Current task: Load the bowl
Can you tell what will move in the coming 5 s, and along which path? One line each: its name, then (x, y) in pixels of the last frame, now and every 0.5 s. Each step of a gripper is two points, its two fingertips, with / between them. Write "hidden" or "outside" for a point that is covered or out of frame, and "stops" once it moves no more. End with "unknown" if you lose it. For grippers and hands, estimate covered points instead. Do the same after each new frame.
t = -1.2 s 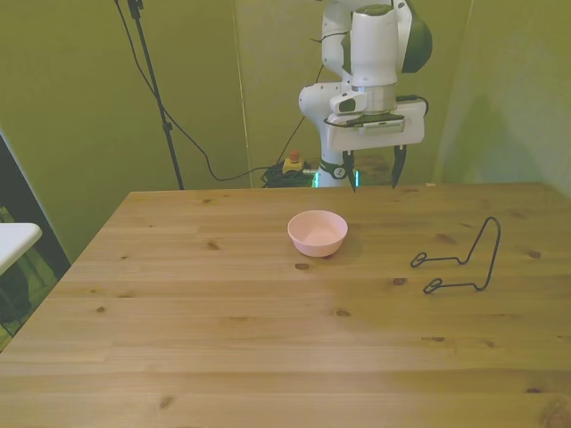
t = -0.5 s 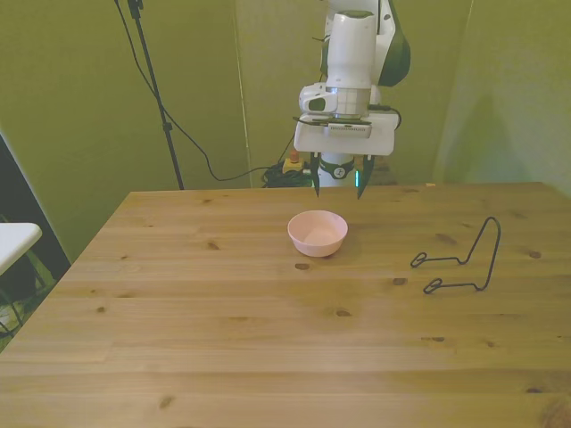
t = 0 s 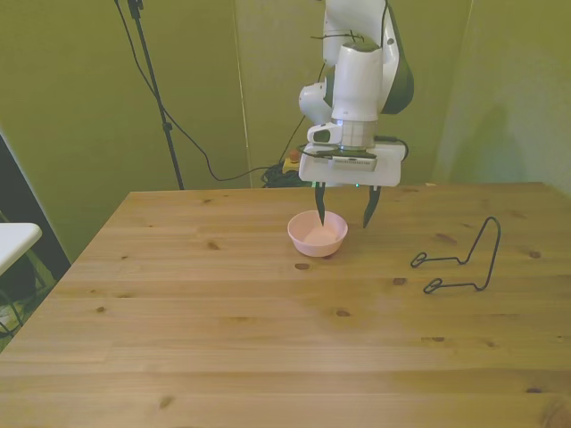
pink bowl: (318, 234) (317, 234) (316, 234) (313, 233) (307, 232) (334, 215) (384, 208) (429, 217) (450, 226) (458, 232) (458, 236)
gripper: (325, 221)/(362, 225) (317, 232)/(354, 236) (321, 233)/(348, 236) (327, 235)/(340, 236) (332, 234)/(333, 234) (345, 202)/(345, 202) (404, 195)/(404, 195) (469, 195)/(469, 195) (463, 211)/(463, 211) (476, 207)/(476, 207) (474, 210)/(474, 210)

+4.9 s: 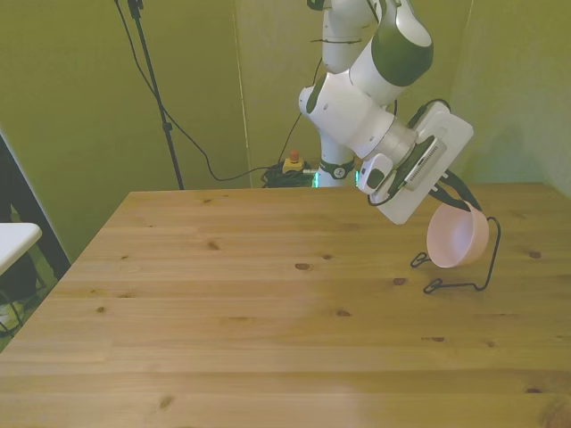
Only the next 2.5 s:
pink bowl: (458, 235) (460, 241) (463, 248) (465, 252) (466, 253) (461, 251)
gripper: (474, 210)/(474, 210) (475, 216)/(475, 216) (478, 224)/(478, 224) (480, 226)/(480, 226) (480, 227)/(480, 227) (471, 225)/(480, 214)

